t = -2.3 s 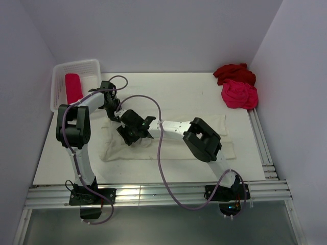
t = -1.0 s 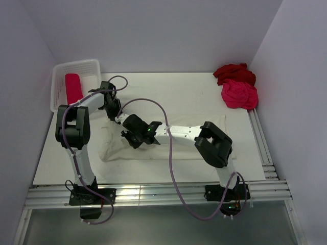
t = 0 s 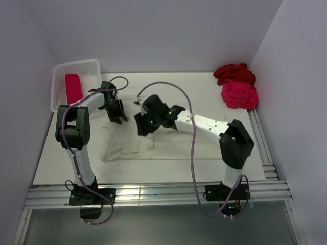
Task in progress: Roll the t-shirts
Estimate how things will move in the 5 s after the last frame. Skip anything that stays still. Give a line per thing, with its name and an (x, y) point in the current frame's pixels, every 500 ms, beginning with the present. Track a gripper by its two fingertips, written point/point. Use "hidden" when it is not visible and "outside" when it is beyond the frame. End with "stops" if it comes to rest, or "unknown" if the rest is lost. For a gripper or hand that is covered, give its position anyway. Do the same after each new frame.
white t-shirt: (165, 139) (165, 139) (165, 139) (166, 139) (169, 137) (172, 134) stops
robot's left gripper: (122, 123)/(127, 121) (114, 132)/(124, 128) (113, 151)/(126, 141) (115, 152)/(127, 142) (119, 140)/(132, 135) (128, 114)/(139, 111) (139, 96)/(151, 93) (123, 84)/(137, 79) (129, 122)/(141, 114) (133, 108)/(144, 101) (134, 101)/(136, 99)
robot's right gripper: (138, 135)/(144, 131) (162, 115)/(171, 114) (200, 121)/(204, 123) (212, 124)/(212, 124) (217, 137)/(217, 137) (201, 150)/(201, 150) (186, 157)/(189, 157) (177, 115)/(186, 117) (172, 103)/(180, 105) (174, 100)/(181, 102) (172, 100)/(173, 100)

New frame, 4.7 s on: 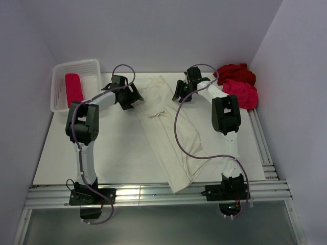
white t-shirt: (170, 132) (172, 132) (172, 131) (171, 126) stops
robot's left gripper: (133, 107)/(143, 100) (137, 98)/(137, 98) (145, 92)/(146, 92) (142, 85)/(145, 82) (134, 90)/(142, 83) (143, 127)/(154, 120) (150, 162)/(161, 154) (150, 172)/(160, 164) (157, 174)/(166, 168) (158, 175)/(158, 175) (157, 176)/(157, 176)
robot's right gripper: (173, 100)/(179, 102) (173, 100)/(173, 100) (181, 104)/(181, 104) (179, 87)/(181, 88) (186, 98)/(192, 102) (195, 135)/(202, 139) (202, 153)/(207, 156) (202, 157)/(206, 159) (202, 161)/(206, 164) (203, 163)/(203, 163) (203, 167)/(203, 167)

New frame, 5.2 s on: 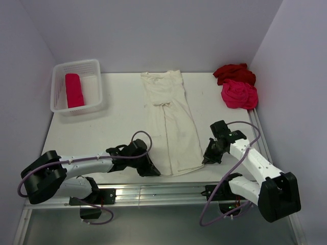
white t-shirt: (171, 125) (170, 121) (169, 118) (169, 117) (169, 116) (169, 116) (169, 116) (169, 116) (169, 116) (170, 119) (170, 124)
robot's left gripper: (160, 173)/(160, 173) (158, 166)/(158, 166) (156, 154)/(156, 154) (155, 150)/(155, 150) (154, 145)/(156, 143) (150, 138)/(156, 132) (145, 159)/(155, 151) (149, 157)/(159, 149) (153, 157)/(159, 152) (156, 160)/(156, 160) (155, 173)/(155, 173)
robot's right gripper: (203, 163)/(203, 163) (202, 153)/(202, 153) (201, 145)/(201, 145) (199, 140)/(199, 140) (198, 135)/(198, 135) (198, 126)/(204, 130) (196, 141)/(204, 147) (196, 140)/(204, 145) (199, 144)/(200, 144) (200, 148)/(200, 148) (202, 157)/(202, 157)

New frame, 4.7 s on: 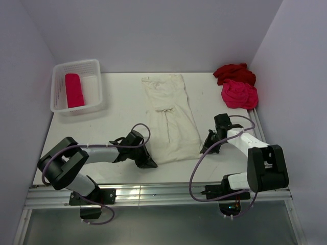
robot's left gripper: (156, 166)/(156, 166) (156, 170)/(156, 170) (153, 159)/(153, 159) (152, 148)/(152, 148) (151, 143)/(153, 140) (147, 136)/(153, 129) (166, 134)/(169, 130) (168, 145)/(171, 143) (163, 153)/(166, 150) (158, 140)/(166, 135) (148, 153)/(155, 148)
robot's right gripper: (201, 153)/(201, 153) (202, 154)/(202, 154) (201, 146)/(201, 146) (200, 135)/(200, 135) (197, 129)/(200, 131) (199, 121)/(203, 124) (188, 128)/(188, 128) (180, 139)/(180, 139) (188, 136)/(188, 136) (193, 128)/(198, 132) (193, 141)/(193, 141)

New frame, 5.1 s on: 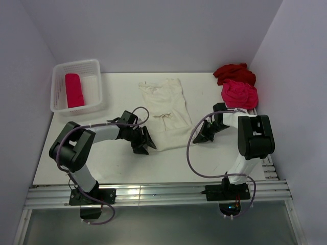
white t-shirt: (168, 117) (168, 117) (167, 117) (167, 117) (165, 117) (165, 117) (165, 117) (165, 118) (165, 123) stops
robot's left gripper: (148, 153)/(156, 148) (147, 147)/(154, 142) (151, 138)/(155, 135) (147, 141)/(152, 137) (138, 148)/(148, 142) (138, 153)/(149, 146) (143, 153)/(147, 149) (147, 148)/(147, 148) (143, 158)/(143, 158) (143, 157)/(143, 157) (142, 150)/(142, 150)
robot's right gripper: (194, 142)/(194, 142) (193, 132)/(193, 132) (189, 129)/(189, 129) (192, 126)/(193, 127) (193, 136)/(198, 142) (188, 138)/(193, 143) (189, 141)/(191, 143) (190, 143)/(190, 143) (191, 152)/(191, 152) (191, 151)/(191, 151) (190, 150)/(190, 150)

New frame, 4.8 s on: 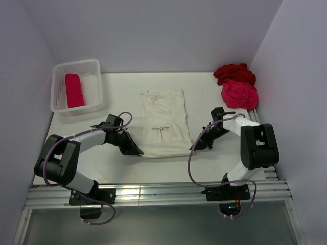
white t-shirt: (165, 125) (165, 122) (165, 120) (165, 117) (165, 117) (165, 117) (165, 117) (164, 116) (162, 115) stops
robot's left gripper: (143, 154)/(143, 154) (142, 144)/(142, 144) (143, 136)/(143, 136) (144, 133)/(144, 133) (140, 130)/(146, 115) (147, 123)/(149, 121) (163, 129)/(163, 129) (157, 139)/(157, 139) (151, 135)/(152, 135) (152, 114)/(157, 111) (140, 126)/(145, 122)
robot's right gripper: (191, 150)/(191, 150) (190, 145)/(190, 145) (188, 139)/(188, 139) (187, 126)/(188, 128) (192, 113)/(195, 121) (186, 118)/(186, 118) (170, 130)/(170, 130) (174, 138)/(174, 138) (192, 131)/(192, 131) (180, 118)/(187, 123) (172, 124)/(172, 124)

